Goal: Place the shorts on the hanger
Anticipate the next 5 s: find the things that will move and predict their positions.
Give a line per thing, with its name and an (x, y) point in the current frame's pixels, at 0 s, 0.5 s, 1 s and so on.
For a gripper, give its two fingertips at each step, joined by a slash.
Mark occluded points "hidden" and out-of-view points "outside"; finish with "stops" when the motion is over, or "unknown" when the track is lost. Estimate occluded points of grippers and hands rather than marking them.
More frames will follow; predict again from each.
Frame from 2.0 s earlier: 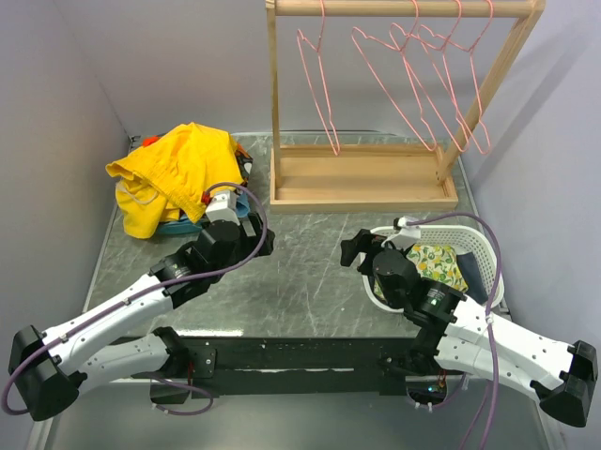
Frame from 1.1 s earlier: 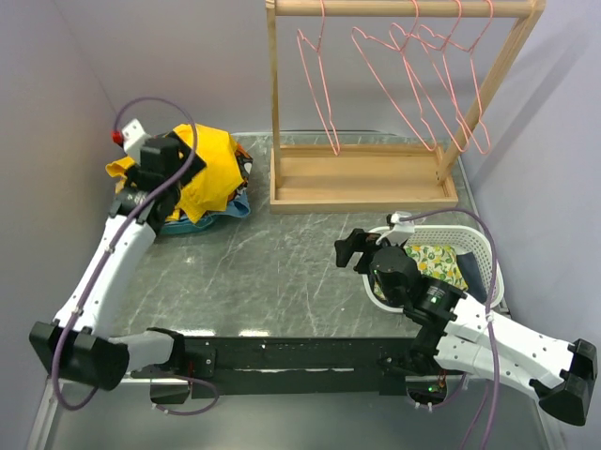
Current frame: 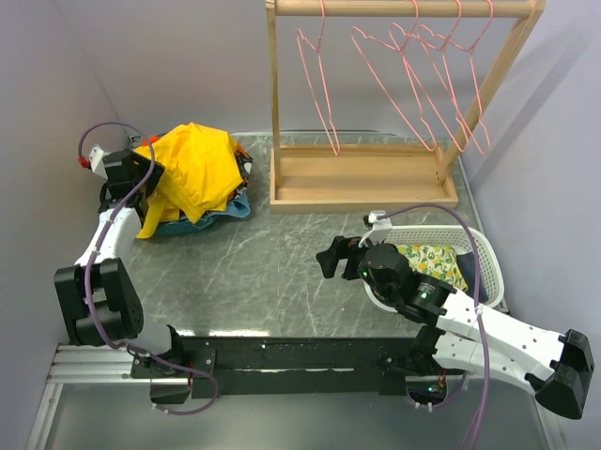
yellow shorts: (184, 174) (182, 173) (164, 159) (177, 169) (219, 215) (262, 268) (261, 267) (265, 267) (272, 264) stops
robot's left gripper: (148, 181)/(158, 164) (150, 154)/(150, 154) (119, 84)/(119, 84) (109, 65)/(109, 65) (242, 173)/(242, 173) (272, 218)/(272, 218) (275, 215)/(275, 215) (270, 224)/(271, 224) (239, 242)/(256, 233) (221, 242)/(231, 235) (238, 233)/(238, 233)
robot's right gripper: (318, 254)/(347, 251) (322, 251)/(351, 246) (319, 233)/(348, 227) (315, 224)/(345, 215) (300, 245)/(328, 234) (282, 275)/(310, 267) (268, 273)/(300, 267) (314, 248)/(314, 248) (338, 249)/(338, 249) (343, 250)/(343, 250) (334, 243)/(352, 243)

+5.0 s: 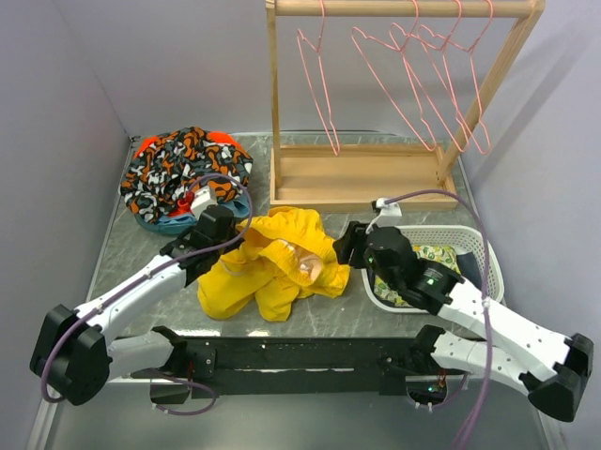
pink wire hanger: (319, 82) (319, 82) (319, 82) (322, 80) (328, 76) (336, 95) (309, 217) (308, 265) (311, 263) (302, 266) (292, 266)
robot's left gripper: (238, 233)/(238, 233) (236, 230)/(236, 230) (235, 229)/(235, 229) (235, 229)/(235, 229) (236, 229)/(236, 229) (236, 229)/(236, 229) (235, 226)/(235, 226) (233, 226)/(233, 226) (236, 222)/(236, 222) (237, 221)/(237, 221) (258, 240)/(259, 240)
robot's right gripper: (334, 243)/(352, 243) (328, 149)/(355, 150) (316, 112)/(337, 110) (328, 99)/(328, 99) (335, 97)/(335, 97) (347, 111)/(347, 111) (325, 244)/(325, 244) (331, 288)/(331, 288) (338, 283)/(338, 283) (326, 284)/(326, 284) (305, 287)/(305, 287)

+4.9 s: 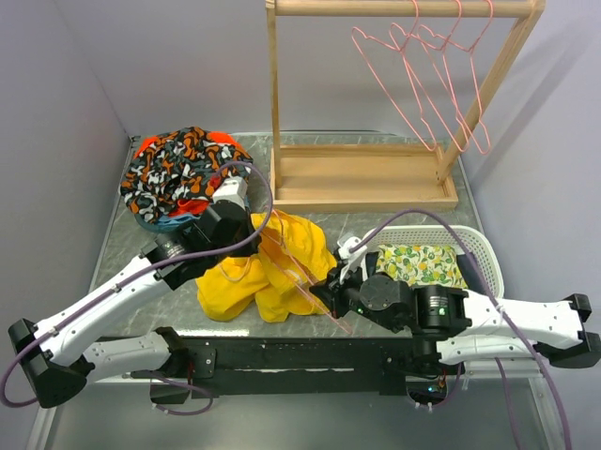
pink wire hanger: (294, 267) (287, 264) (286, 263) (286, 263) (286, 263) (284, 260) (282, 251) (281, 252) stops
robot's left gripper: (258, 238)/(258, 238) (254, 243)/(264, 243) (260, 237)/(272, 242) (272, 226)/(287, 233) (280, 226)/(292, 232) (276, 220)/(276, 220) (267, 216)/(267, 216) (261, 212)/(261, 212) stops
robot's right gripper: (311, 286)/(311, 286) (305, 283)/(305, 283) (301, 281)/(301, 281) (302, 279)/(302, 279) (302, 280)/(302, 280) (313, 273)/(330, 264) (323, 291)/(337, 290) (316, 302)/(330, 300) (302, 309)/(319, 305) (297, 310)/(316, 307) (293, 311)/(312, 307)

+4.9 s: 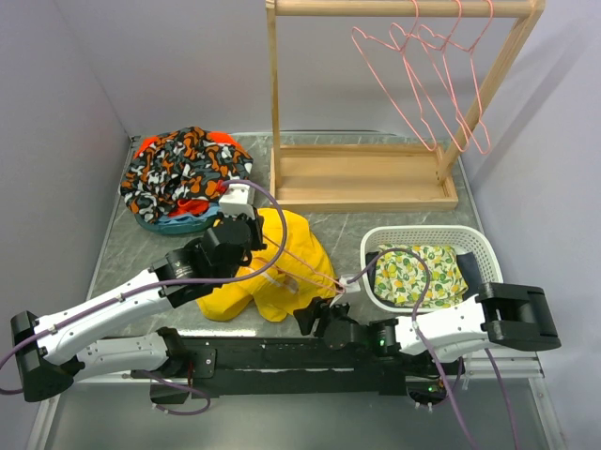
yellow shorts: (267, 267) (267, 267) (267, 266) (268, 265) (271, 268) (274, 270) (274, 272) (276, 273) (287, 271) (287, 276) (286, 277)
pink wire hanger: (280, 256) (279, 256) (279, 253) (278, 249) (277, 244) (277, 241) (278, 238) (276, 235) (285, 221) (290, 227) (292, 229)
robot's left gripper: (262, 217)/(262, 217) (260, 217)/(260, 217) (260, 215)/(260, 215) (256, 212)/(256, 212) (246, 208)/(246, 208) (242, 206)/(242, 206) (240, 202)/(240, 202) (249, 196)/(249, 196) (264, 158)/(264, 158) (277, 177)/(277, 177) (284, 181)/(284, 181)
robot's right gripper: (295, 311)/(314, 307) (294, 309)/(313, 308) (313, 308)/(314, 308) (324, 296)/(324, 296) (344, 281)/(344, 281) (357, 257)/(357, 257) (350, 253)/(350, 253) (316, 233)/(316, 233) (306, 213)/(320, 209) (330, 244)/(350, 226) (324, 262)/(332, 254)

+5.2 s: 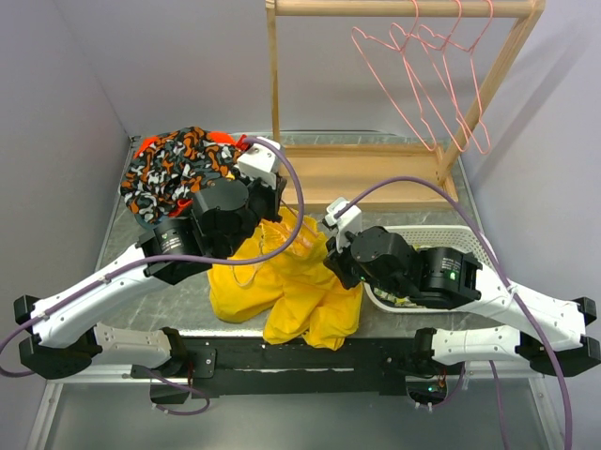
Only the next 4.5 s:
yellow shorts: (286, 277) (297, 254) (324, 220) (354, 180) (333, 170) (313, 161) (311, 163) (311, 167) stops
pink wire hanger: (293, 229) (313, 193) (364, 151) (379, 91) (351, 81) (325, 70) (314, 74) (308, 81) stops
robot's left gripper: (286, 180)/(286, 181) (266, 159)/(307, 172) (236, 155)/(276, 160) (252, 175)/(290, 179) (261, 200)/(297, 206) (253, 198)/(288, 203) (251, 199)/(287, 203) (252, 206)/(287, 209) (254, 223)/(288, 224) (255, 246)/(288, 248)
robot's right gripper: (327, 259)/(327, 259) (339, 247)/(339, 247) (373, 215)/(374, 215) (371, 167)/(371, 167) (344, 139)/(344, 139) (326, 127)/(327, 127) (315, 125)/(316, 125) (298, 121)/(326, 119) (343, 178)/(375, 177) (352, 244)/(380, 246)

